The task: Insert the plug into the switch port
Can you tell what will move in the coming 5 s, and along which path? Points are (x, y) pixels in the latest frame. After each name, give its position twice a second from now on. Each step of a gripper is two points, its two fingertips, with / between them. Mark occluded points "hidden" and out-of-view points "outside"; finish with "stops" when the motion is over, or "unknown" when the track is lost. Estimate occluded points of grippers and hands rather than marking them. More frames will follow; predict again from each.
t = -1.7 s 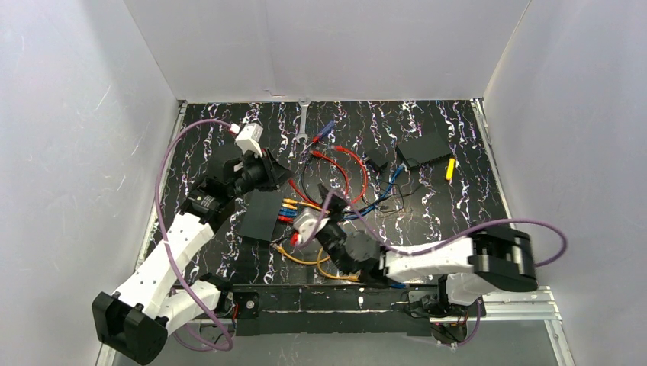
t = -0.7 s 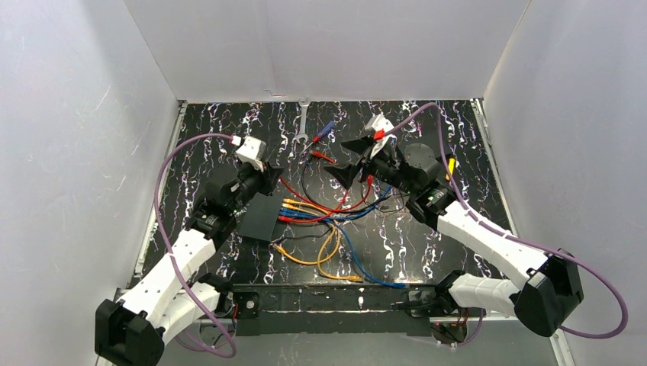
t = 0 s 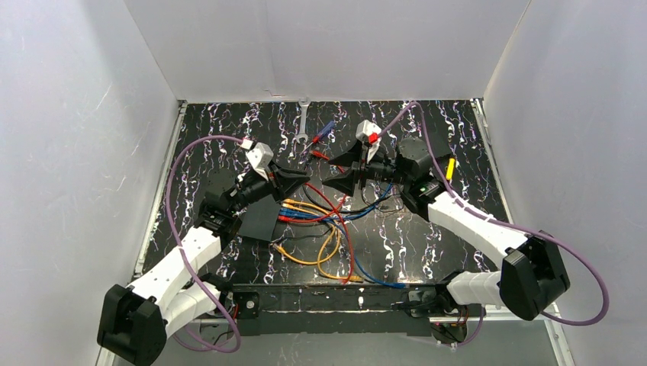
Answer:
red ethernet cable: (338, 228) (338, 237) (337, 245) (336, 246) (334, 248) (327, 251) (321, 256) (316, 258) (312, 260) (307, 262) (306, 263)
left gripper: (310, 177)/(307, 181) (314, 178)/(311, 182) (317, 179)/(314, 183) (317, 179)/(314, 183) (311, 176)/(312, 184) (294, 169)/(289, 187) (271, 181)/(260, 194) (261, 191)/(249, 200) (259, 197)/(243, 206) (257, 202)/(237, 213) (257, 203)/(237, 213)
right gripper: (322, 182)/(329, 162) (317, 188)/(322, 171) (313, 193)/(316, 180) (312, 191)/(314, 183) (310, 190)/(312, 186) (303, 198)/(305, 194) (294, 213)/(296, 209) (289, 220)/(292, 216) (286, 222)/(289, 219) (282, 224)/(286, 221) (283, 227)/(286, 224)

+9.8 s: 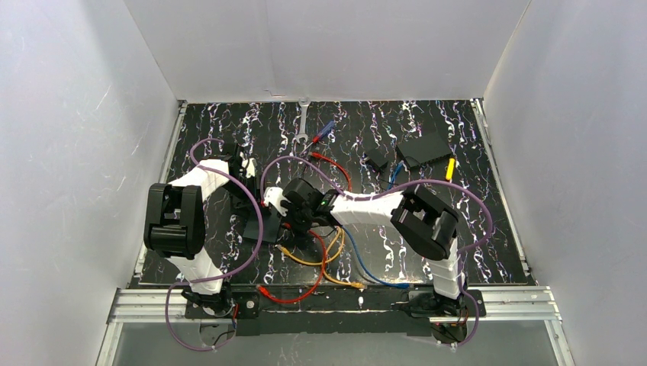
right gripper: (289, 230)/(293, 226) (290, 230)/(294, 226) (290, 230)/(294, 226) (290, 230)/(294, 226) (290, 230)/(294, 227) (290, 230)/(294, 227) (290, 229)/(294, 226) (291, 227)/(295, 224) (292, 225)/(296, 222) (292, 222)/(296, 218) (294, 220)/(298, 214)

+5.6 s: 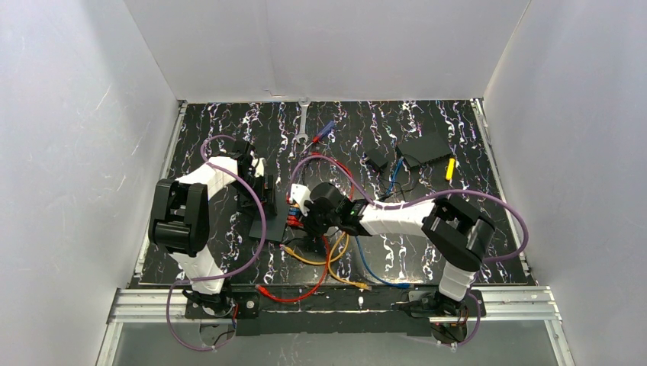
black ethernet cable: (337, 194) (337, 194) (337, 194) (337, 194) (337, 194) (337, 194) (337, 194) (337, 194) (337, 193) (345, 182) (370, 158)
left gripper: (274, 207)/(251, 214) (274, 207)/(250, 214) (273, 206)/(249, 214) (271, 206)/(248, 213) (262, 203)/(239, 211) (248, 200)/(225, 207) (242, 209)/(217, 215) (243, 214)/(219, 219) stops
right gripper: (302, 231)/(306, 225) (301, 230)/(305, 225) (299, 230)/(303, 224) (297, 229)/(301, 224) (306, 219)/(315, 214) (322, 205)/(339, 199) (322, 187)/(342, 184) (309, 187)/(326, 184) (301, 198)/(311, 195) (317, 191)/(321, 189) (352, 164)/(356, 162)

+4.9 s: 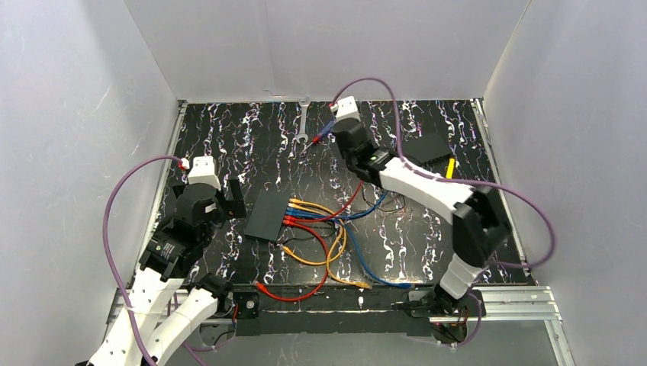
black ethernet cable: (366, 160) (385, 152) (397, 129) (376, 135) (370, 126) (355, 141) (341, 121) (348, 138) (347, 176) (347, 196) (348, 206)
red ethernet cable: (335, 192) (342, 194) (355, 200) (351, 197) (347, 191) (342, 192) (336, 192) stops
left gripper: (244, 215)/(219, 220) (247, 215)/(222, 220) (248, 215)/(223, 220) (248, 215)/(223, 220) (248, 215)/(223, 220) (248, 216)/(224, 221) (249, 217)/(224, 221) (249, 217)/(225, 221) (253, 217)/(229, 221) (262, 206)/(237, 211) (273, 194)/(247, 202)
right gripper: (349, 165)/(353, 163) (367, 161)/(371, 159) (382, 135)/(386, 134) (361, 131)/(365, 129) (356, 116)/(360, 114) (330, 134)/(334, 131) (311, 106)/(314, 102) (325, 126)/(328, 122) (331, 179)/(334, 175) (325, 203)/(328, 200) (317, 213)/(320, 210)

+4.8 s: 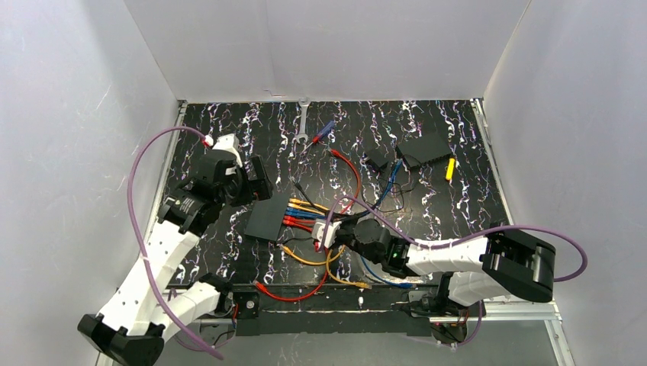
black ethernet cable: (349, 205) (346, 207) (341, 211) (336, 214) stops
left gripper: (270, 196)/(244, 203) (279, 191)/(254, 198) (281, 190)/(255, 197) (279, 192)/(253, 198) (259, 209)/(235, 211) (258, 210)/(234, 212) stops
right gripper: (318, 211)/(321, 208) (314, 215)/(317, 212) (316, 227)/(318, 223) (314, 237)/(316, 233) (304, 240)/(306, 235) (299, 240)/(302, 236) (295, 236)/(298, 233) (290, 232)/(294, 230) (286, 235)/(290, 233) stops

